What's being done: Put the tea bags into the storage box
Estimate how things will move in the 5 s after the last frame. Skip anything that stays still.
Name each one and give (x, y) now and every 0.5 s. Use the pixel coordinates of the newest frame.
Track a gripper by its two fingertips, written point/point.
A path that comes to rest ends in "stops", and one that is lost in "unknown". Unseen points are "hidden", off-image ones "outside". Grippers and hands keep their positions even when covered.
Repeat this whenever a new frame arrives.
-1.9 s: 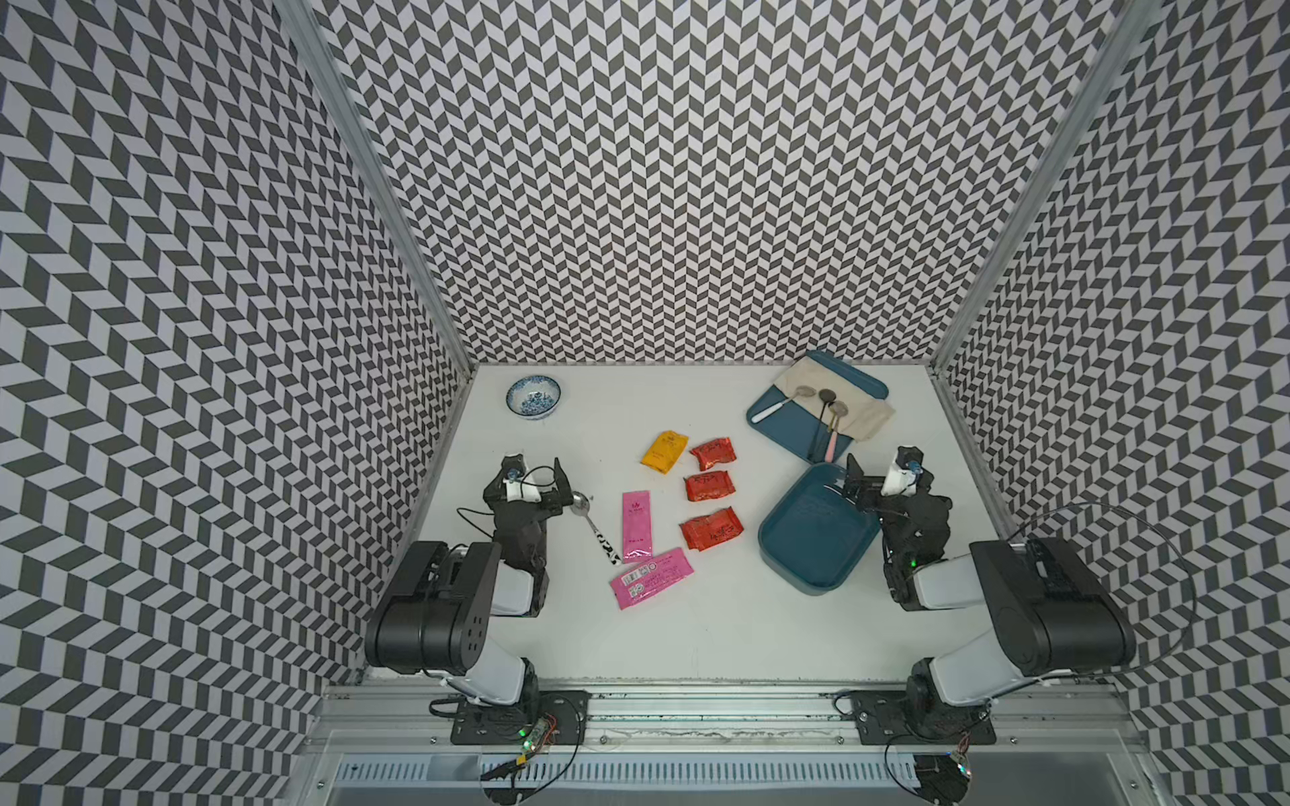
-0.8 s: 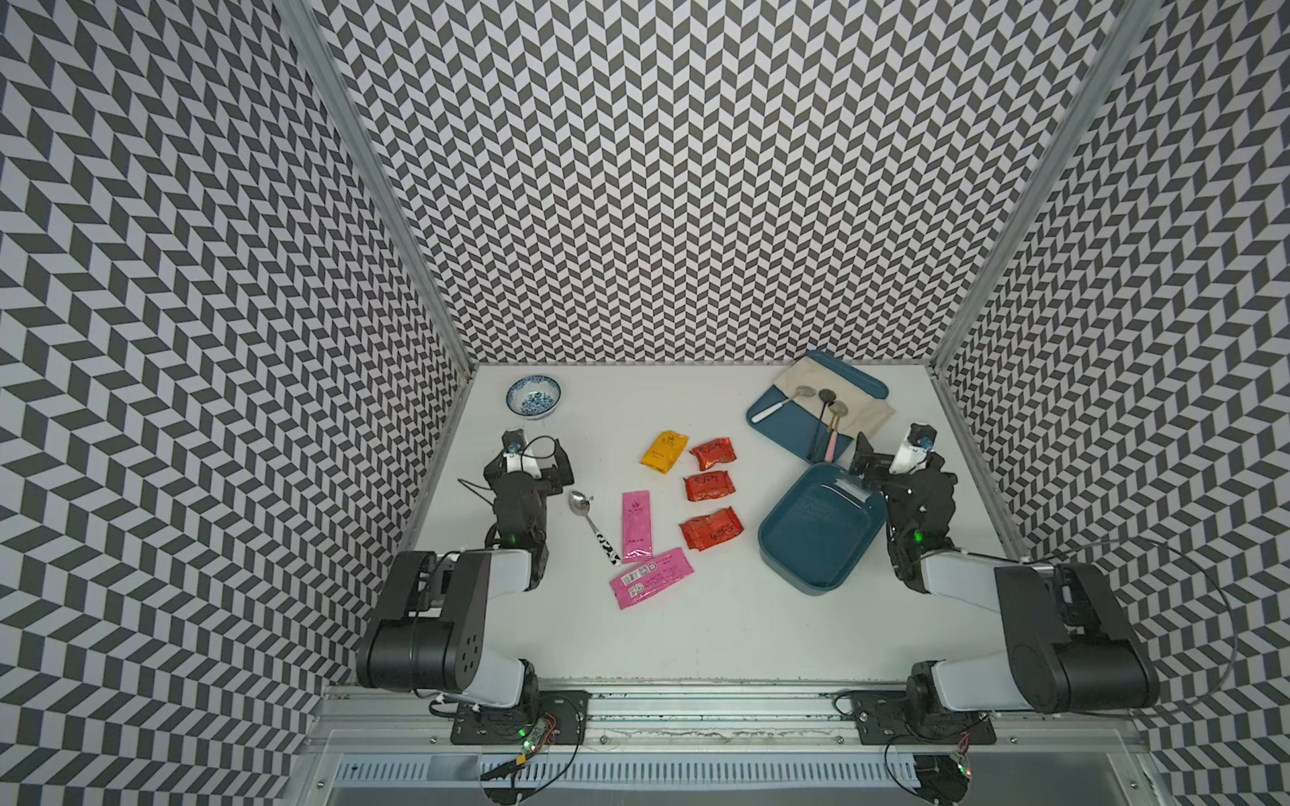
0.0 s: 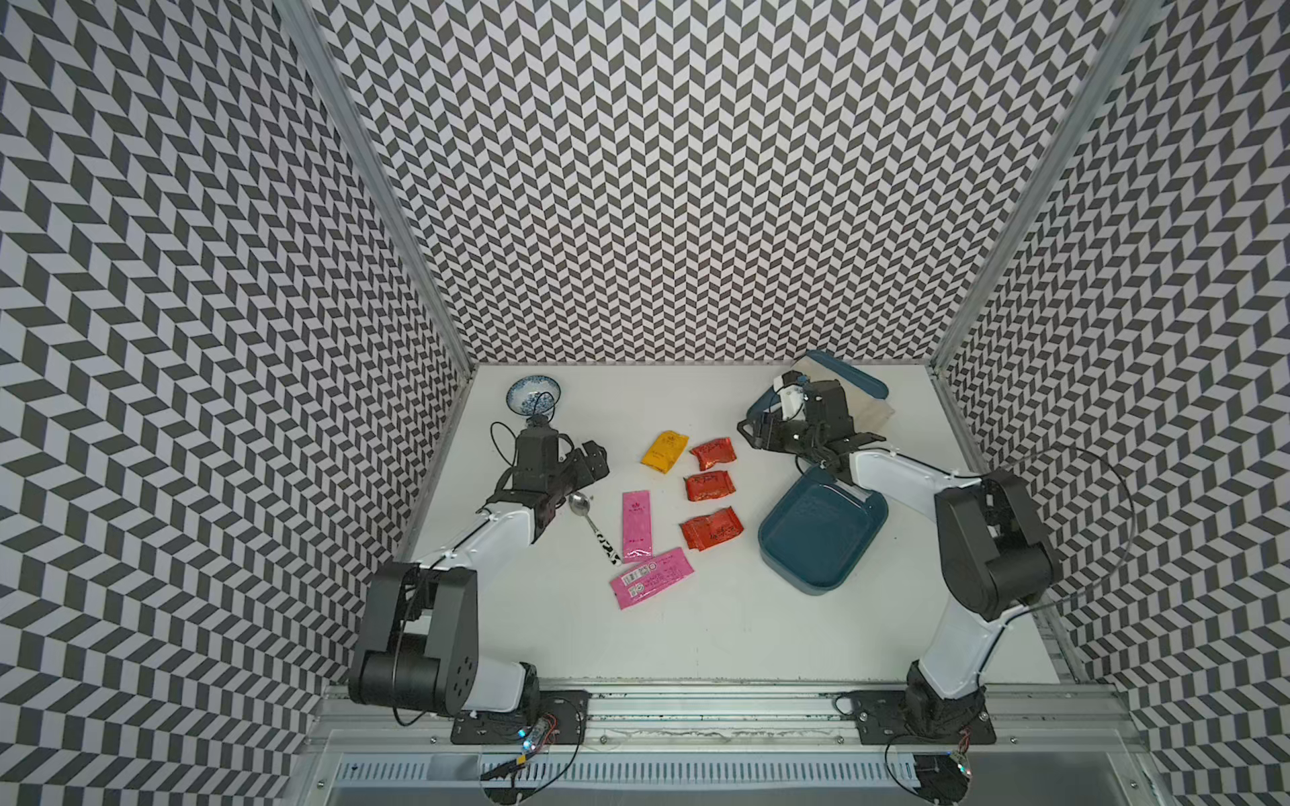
red tea bag: (713, 453) (713, 453) (713, 453) (712, 457) (736, 427) (787, 491) (802, 535) (803, 545) stops
robot's left gripper: (565, 470)/(604, 451) (570, 473)/(608, 455) (558, 476)/(596, 456) (555, 477)/(593, 457) (566, 486)/(600, 464) (589, 489)/(623, 472) (589, 491)/(625, 476) (581, 501)/(619, 485) (581, 505)/(619, 489) (576, 513)/(615, 497) (572, 514)/(611, 498)
robot's right gripper: (741, 425)/(764, 429) (730, 439)/(745, 444) (725, 438)/(735, 441) (724, 442)/(725, 443) (754, 409)/(754, 410) (819, 474)/(820, 475) (823, 538)/(824, 539) (814, 498)/(833, 504) (760, 470)/(777, 472) (735, 481)/(746, 483) (726, 481)/(737, 483)

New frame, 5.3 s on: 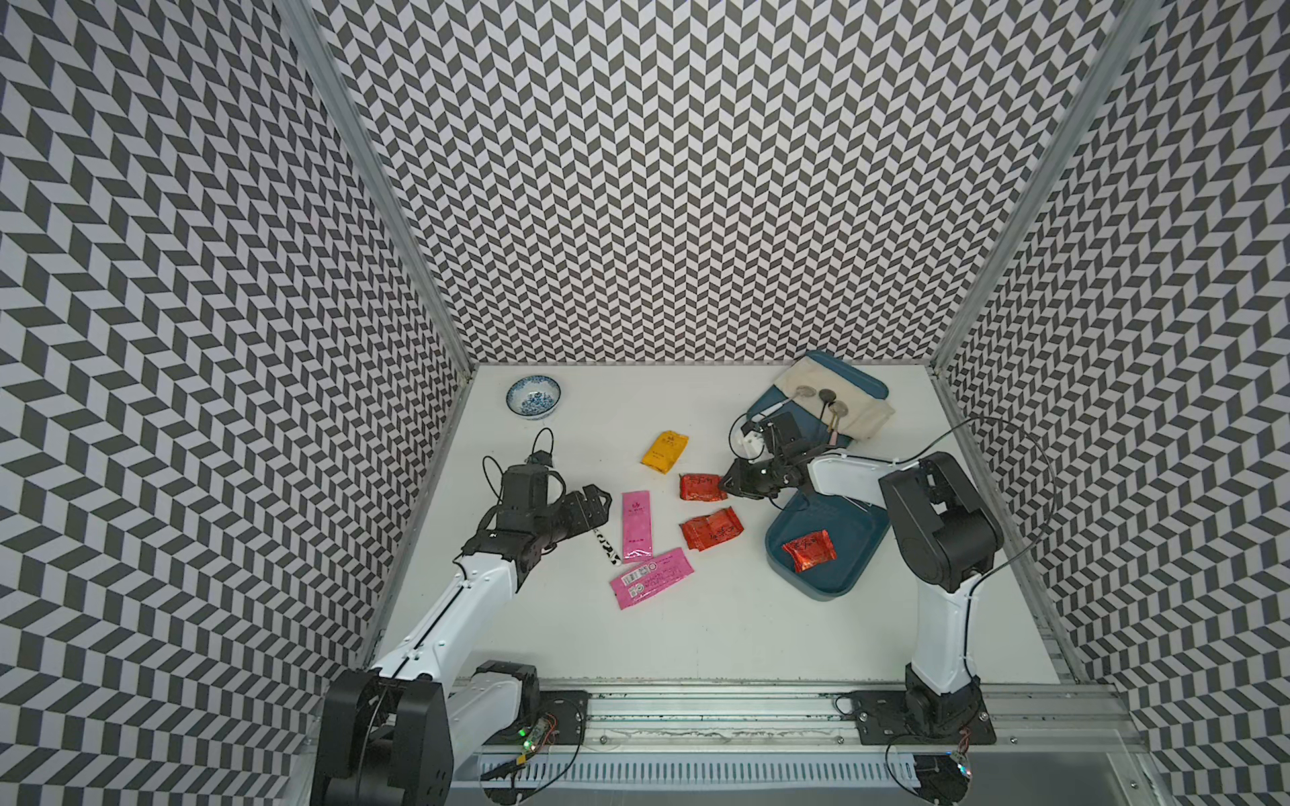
red tea bag: (810, 550) (810, 550) (810, 550) (810, 550) (810, 550) (810, 550) (810, 550) (821, 558) (841, 570) stops
red tea bag: (703, 488) (699, 481) (726, 466) (785, 477) (814, 519) (823, 545) (830, 552) (845, 557) (867, 564) stops
teal storage box: (828, 536) (828, 536) (828, 536) (827, 534) (826, 532) (826, 532) (826, 532) (838, 537) (857, 546) stops
robot's left gripper: (569, 514)/(608, 498) (566, 513)/(605, 497) (568, 517)/(606, 499) (581, 516)/(616, 499) (584, 514)/(620, 497) (587, 513)/(622, 496) (607, 512)/(629, 504) (660, 556)/(663, 555) (677, 543)/(680, 542) stops
robot's right gripper: (719, 485)/(726, 487) (718, 481)/(719, 482) (739, 451)/(740, 451) (818, 472)/(820, 472) (843, 511)/(845, 512) (827, 534)/(841, 540) (776, 483)/(801, 486) (736, 512)/(757, 514) (730, 512)/(750, 514) (721, 518)/(735, 519) (726, 519)/(727, 519)

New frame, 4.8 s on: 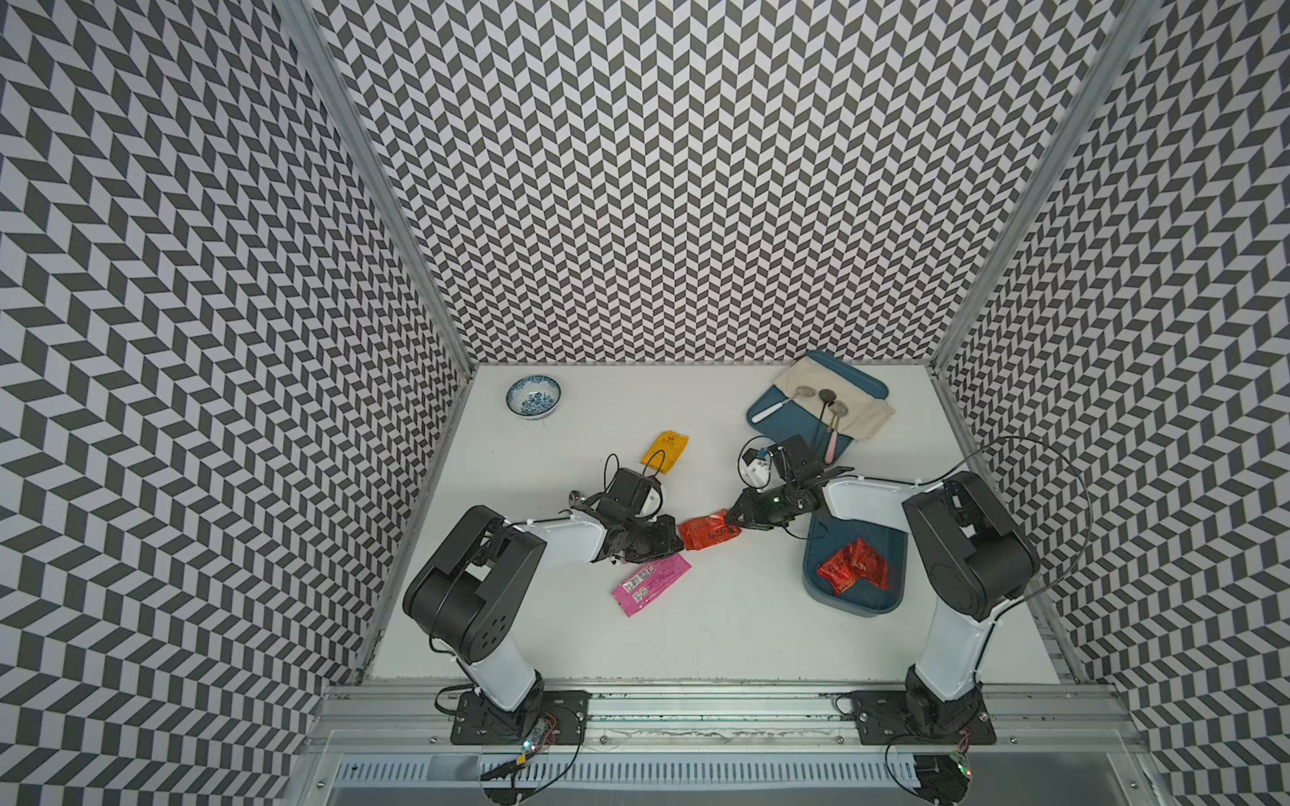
red tea bag: (706, 530) (712, 506) (808, 465) (839, 501) (846, 517) stops
robot's left gripper: (681, 547)/(684, 547) (677, 534)/(683, 532) (650, 494)/(659, 491) (652, 499)/(661, 497) (647, 508)/(657, 506) (656, 523)/(665, 521) (675, 533)/(684, 532) (686, 544)/(687, 544) (692, 522)/(693, 521) (692, 533)/(694, 533) (691, 535)/(692, 534)
robot's right gripper: (725, 521)/(730, 521) (730, 495)/(731, 496) (831, 461)/(832, 462) (869, 498)/(871, 499) (862, 493)/(878, 503) (756, 494)/(774, 496) (734, 512)/(754, 514) (733, 509)/(752, 511) (732, 510)/(751, 512) (729, 506)/(748, 508) (726, 516)/(735, 517)

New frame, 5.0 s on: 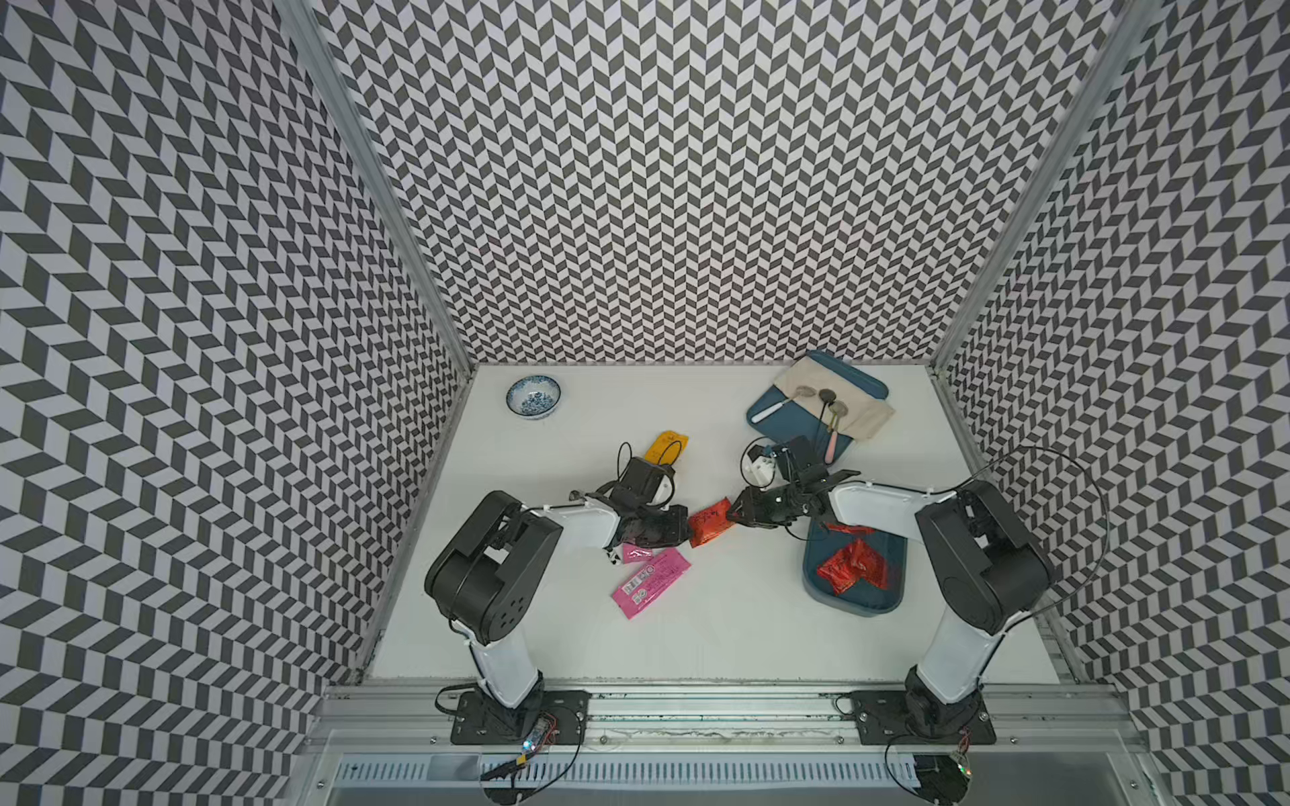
red tea bag: (709, 522) (718, 514) (806, 461) (840, 497) (845, 515) stops
yellow tea bag: (665, 451) (665, 451) (665, 451) (665, 451) (665, 451) (665, 451) (665, 451) (671, 454) (704, 473) (689, 482) (689, 492)
robot's left gripper: (691, 535)/(692, 534) (680, 496)/(698, 492) (644, 483)/(662, 478) (647, 492)/(665, 488) (642, 489)/(660, 485) (616, 473)/(634, 467) (629, 444)/(646, 439) (655, 446)/(669, 441) (686, 475)/(700, 470) (671, 471)/(685, 466) (675, 489)/(687, 485)
robot's right gripper: (726, 516)/(735, 517) (733, 505)/(735, 505) (819, 460)/(820, 460) (861, 489)/(863, 490) (853, 508)/(858, 511) (852, 470)/(876, 481) (766, 456)/(785, 463) (746, 457)/(765, 464) (715, 464)/(733, 469) (697, 468)/(714, 472) (696, 482)/(712, 487)

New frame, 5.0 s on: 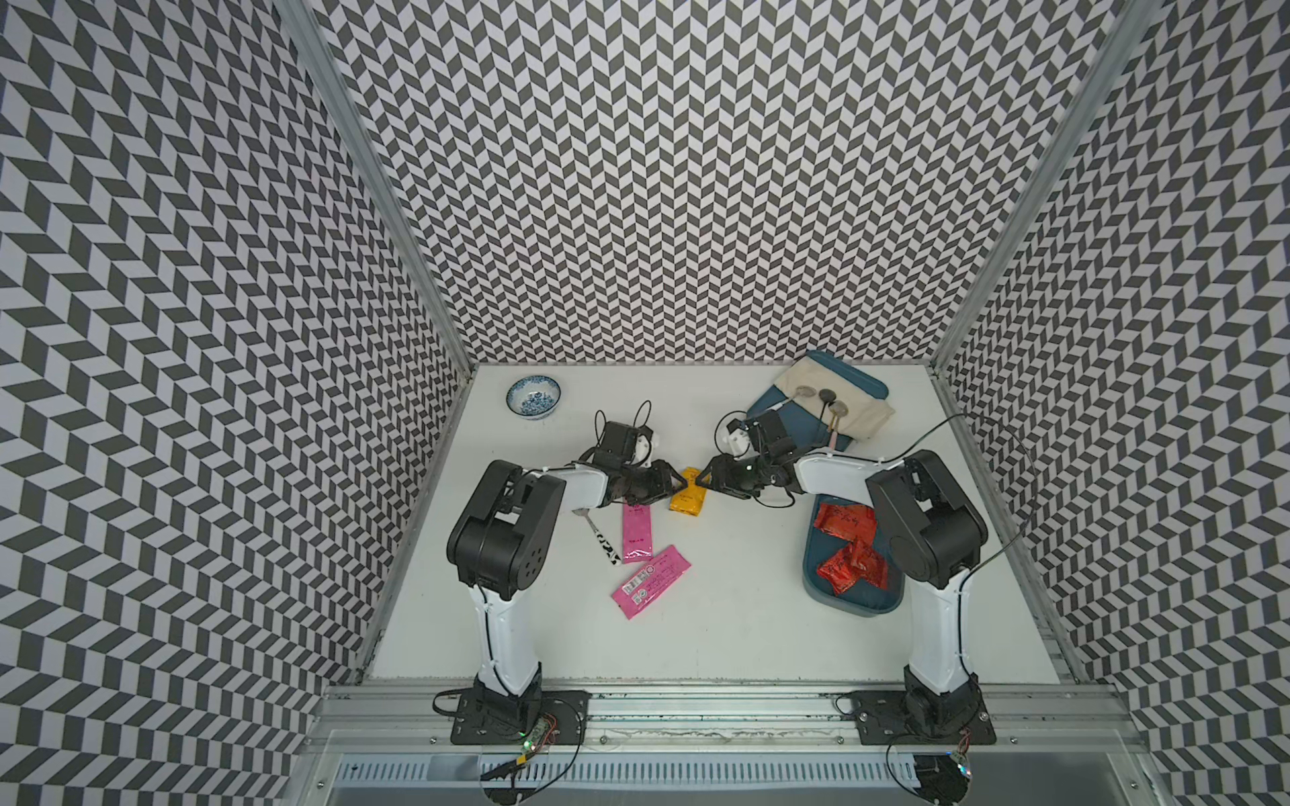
yellow tea bag: (689, 492) (687, 492) (722, 459) (832, 482) (832, 512) (835, 525) stops
plain pink tea bag: (637, 524) (637, 524) (637, 524) (637, 524) (637, 524) (637, 524) (637, 524) (639, 524) (642, 523) (682, 503) (759, 480)
robot's left gripper: (675, 489)/(687, 485) (674, 490)/(686, 485) (650, 445)/(666, 440) (640, 486)/(656, 481) (633, 478)/(650, 473) (599, 491)/(616, 484) (597, 524)/(610, 519) (612, 539)/(620, 535) (629, 534)/(638, 531) (621, 525)/(633, 521) (623, 506)/(635, 502)
robot's right gripper: (696, 482)/(712, 487) (694, 488)/(695, 489) (730, 456)/(731, 457) (843, 480)/(844, 481) (849, 522)/(852, 524) (799, 471)/(822, 477) (692, 505)/(712, 506) (654, 527)/(671, 526) (647, 521)/(654, 521) (663, 510)/(664, 510) (777, 478)/(778, 478)

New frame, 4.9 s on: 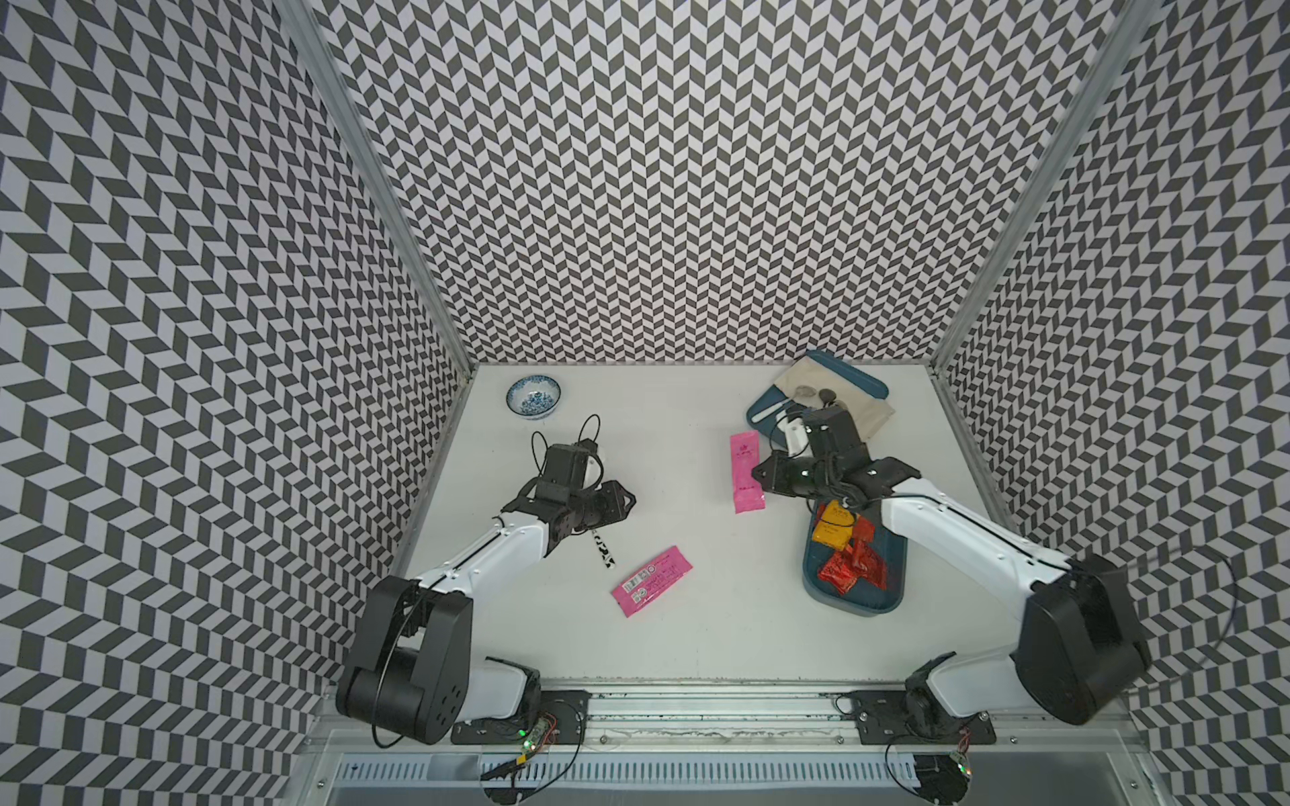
plain pink tea bag: (748, 472) (802, 516) (836, 540) (836, 549) stops
pink tea bag with white print: (651, 580) (651, 580) (651, 580) (651, 580) (651, 580) (651, 580) (651, 582) (651, 586) (656, 581) (685, 568) (824, 504)
robot's left gripper: (621, 504)/(634, 500) (626, 507)/(639, 503) (627, 506)/(639, 502) (625, 505)/(637, 501) (622, 530)/(635, 526) (621, 560)/(636, 556) (621, 569)/(635, 564) (625, 586)/(639, 581) (628, 586)/(641, 581) (624, 557)/(639, 553) (623, 553)/(638, 549)
robot's right gripper: (752, 474)/(754, 474) (822, 532)/(824, 532) (844, 543)/(846, 543) (829, 550)/(854, 561) (777, 522)/(800, 525) (709, 584)/(727, 578) (683, 612)/(702, 609) (646, 600)/(665, 603) (658, 598)/(659, 599) (693, 577)/(694, 578) (826, 515)/(827, 516)

